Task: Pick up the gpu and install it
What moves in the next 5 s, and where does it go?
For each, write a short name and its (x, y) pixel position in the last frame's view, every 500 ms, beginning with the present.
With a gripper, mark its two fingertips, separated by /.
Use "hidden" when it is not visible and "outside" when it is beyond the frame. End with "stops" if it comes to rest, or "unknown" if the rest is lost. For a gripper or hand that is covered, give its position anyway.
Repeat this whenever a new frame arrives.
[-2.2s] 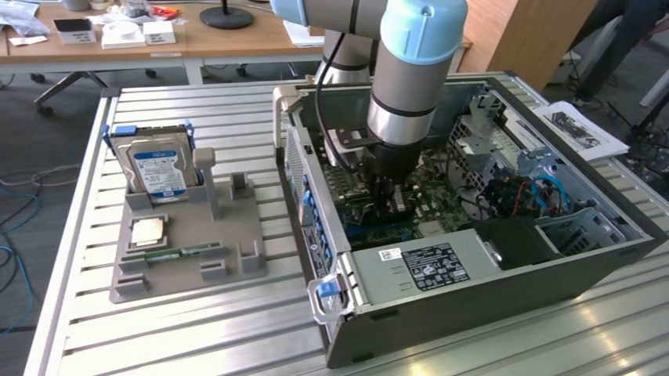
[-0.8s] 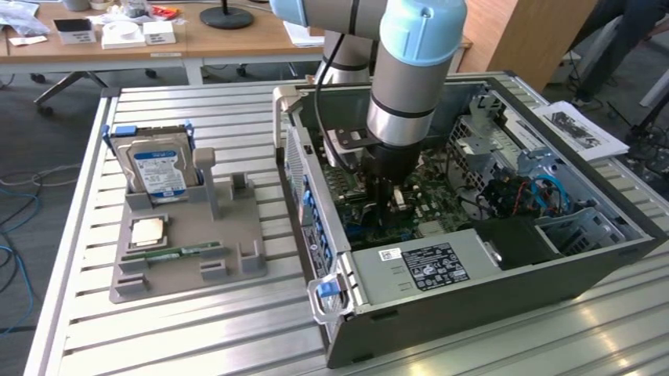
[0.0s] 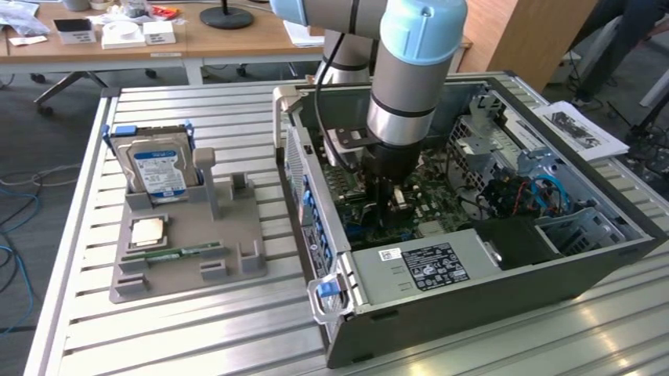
gripper: (370, 202)/(381, 229) (371, 200)/(382, 226) (372, 196)/(383, 223) (373, 192)/(384, 219) (374, 187)/(386, 214) (376, 181)/(388, 208) (377, 175)/(390, 202) (379, 169)/(391, 196) stops

